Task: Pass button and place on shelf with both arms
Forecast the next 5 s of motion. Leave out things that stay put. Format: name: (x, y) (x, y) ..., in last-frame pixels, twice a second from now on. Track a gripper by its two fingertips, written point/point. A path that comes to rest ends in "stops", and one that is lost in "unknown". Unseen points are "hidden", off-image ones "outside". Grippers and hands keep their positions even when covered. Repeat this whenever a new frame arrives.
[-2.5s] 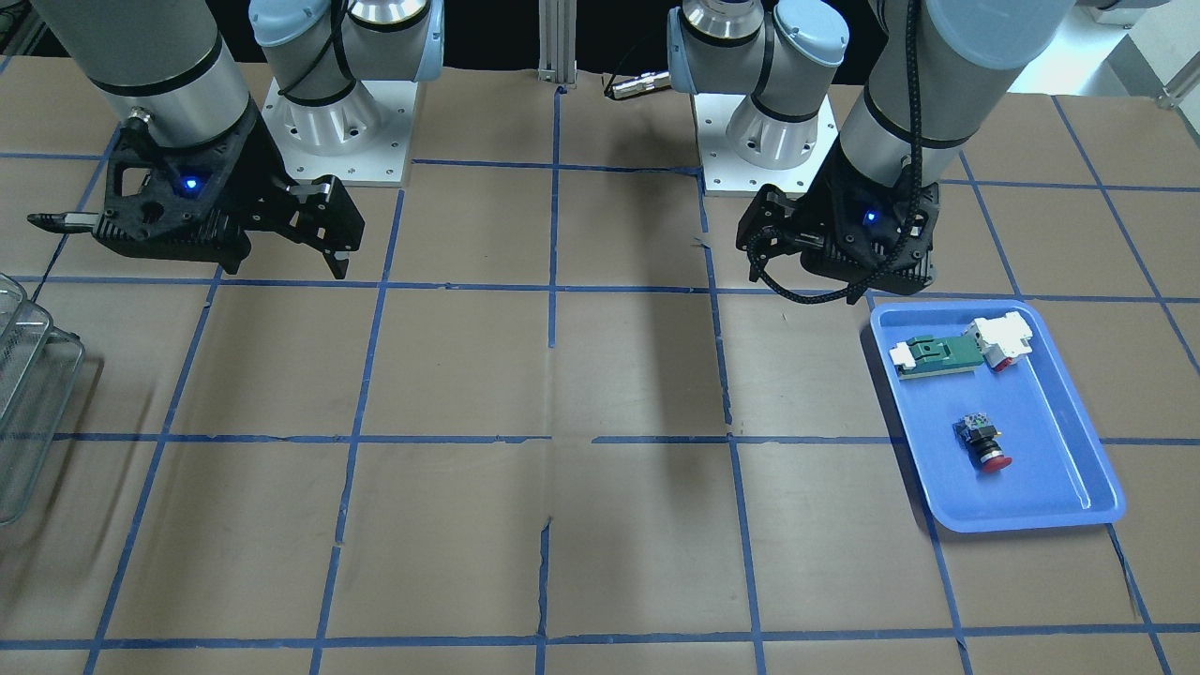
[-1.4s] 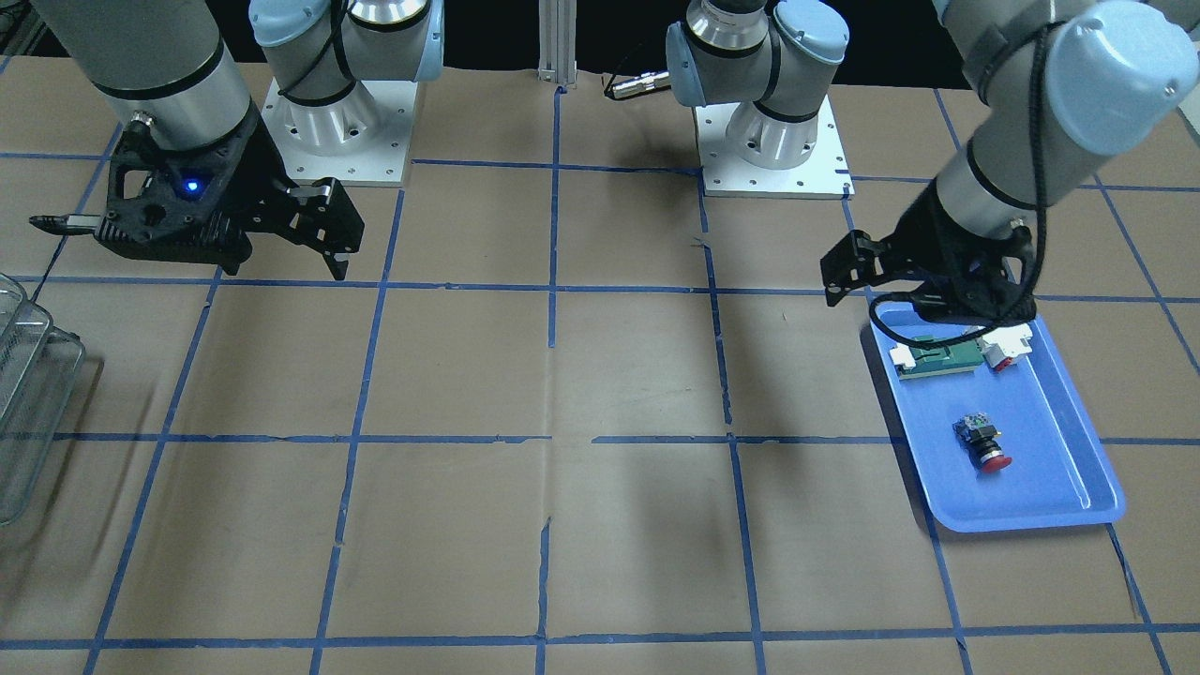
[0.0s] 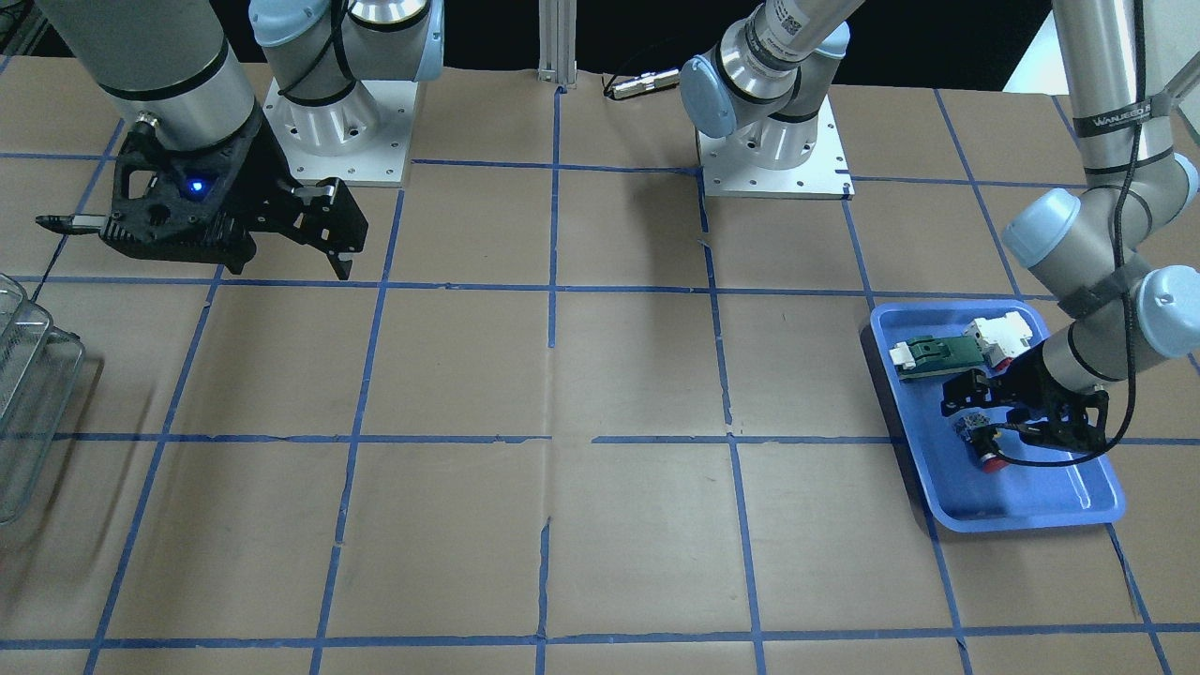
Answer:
red-capped push button: (982, 441) (982, 441) (982, 444) (981, 448) (965, 451) (869, 444) (737, 420) (630, 363) (523, 305) (460, 262) (437, 233)
robot's left gripper: (1003, 421)/(943, 411) (998, 425)/(942, 417) (995, 432)/(966, 427) (1017, 443)/(988, 432) (981, 448)/(955, 425) (882, 447)/(862, 419) (753, 428)/(739, 395) (655, 382)/(645, 347) (538, 329)/(534, 295) (465, 274)/(466, 242) (446, 244)/(449, 212)
robot's right gripper: (339, 269)/(240, 263) (340, 268)/(241, 263) (338, 272)/(238, 267) (321, 270)/(217, 265) (264, 256)/(156, 259) (226, 236)/(119, 265) (260, 203)/(171, 263) (338, 203)/(298, 282) (379, 183)/(357, 260) (396, 176)/(379, 248) (381, 166)/(353, 240)

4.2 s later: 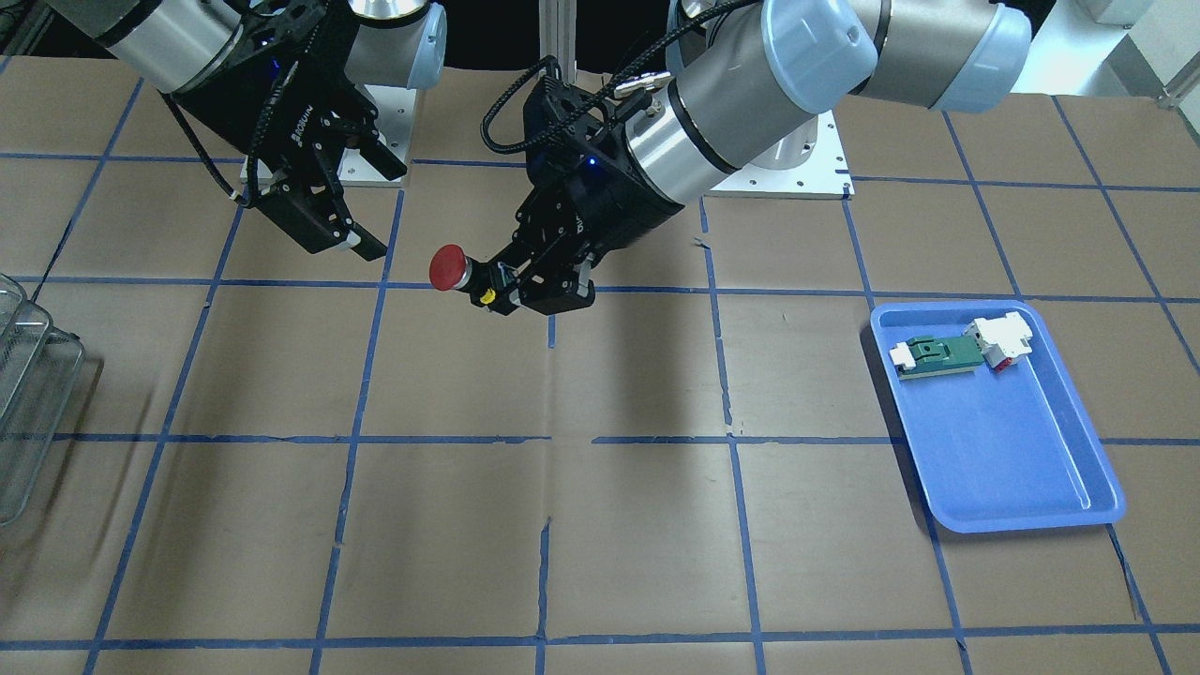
red-capped push button: (472, 277) (449, 248) (426, 219) (417, 208) (415, 203) (416, 201) (418, 199) (419, 198) (421, 197) (409, 204) (334, 234)
robot's left gripper: (495, 305)/(494, 271) (450, 250)/(452, 218) (445, 246)/(448, 216) (435, 241)/(439, 210) (432, 237)/(437, 207) (437, 232)/(442, 203) (437, 234)/(441, 205) (436, 229)/(440, 200) (436, 229)/(440, 201) (447, 245)/(449, 183) (528, 294)/(502, 217)
robot's right gripper: (398, 175)/(377, 250) (387, 179)/(368, 251) (382, 143)/(349, 215) (394, 144)/(365, 216) (404, 145)/(377, 218) (416, 158)/(393, 226) (423, 163)/(405, 221) (421, 170)/(405, 220) (420, 177)/(410, 210) (419, 179)/(409, 212) (299, 228)/(281, 261)

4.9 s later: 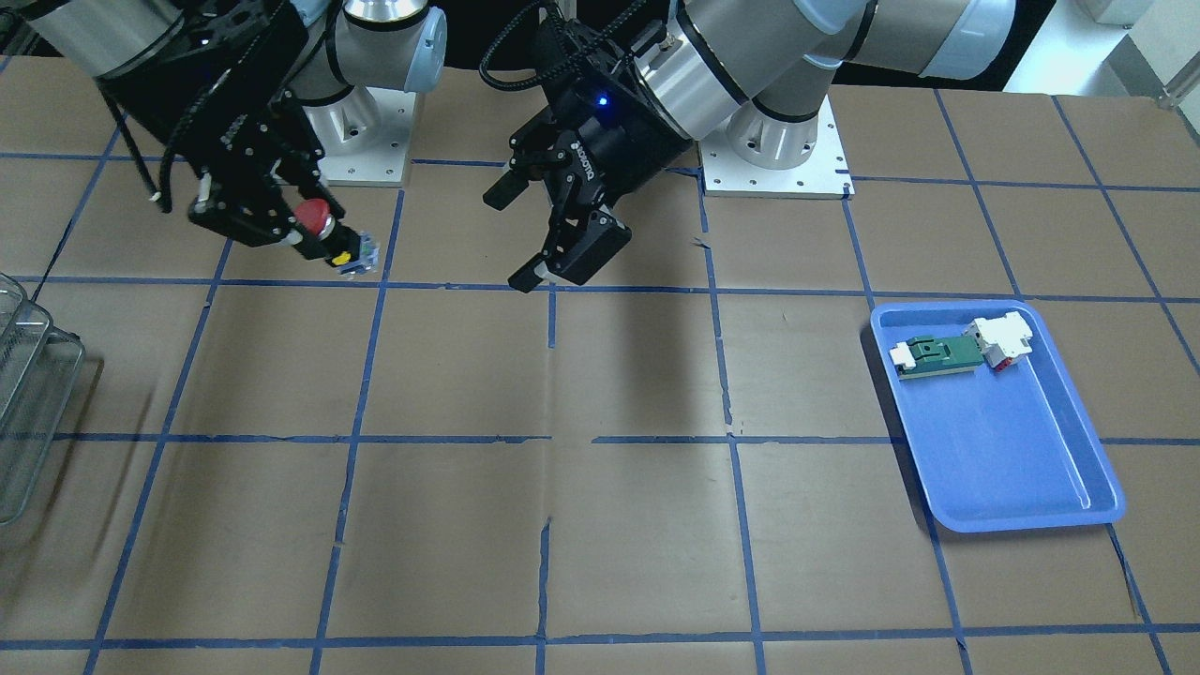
robot's left gripper: (512, 284)/(490, 208) (623, 335)/(578, 263) (756, 333)/(683, 281) (848, 300)/(762, 271) (856, 287)/(771, 262) (885, 277)/(798, 260) (878, 278)/(793, 278) (857, 276)/(773, 280) (854, 275)/(769, 279) (863, 269)/(777, 273) (865, 265)/(779, 269)
robot's right gripper: (333, 217)/(317, 250) (52, 307)/(20, 341) outside outside outside outside outside (183, 225)/(84, 286) (346, 219)/(243, 247) (316, 244)/(211, 243) (315, 248)/(210, 245)

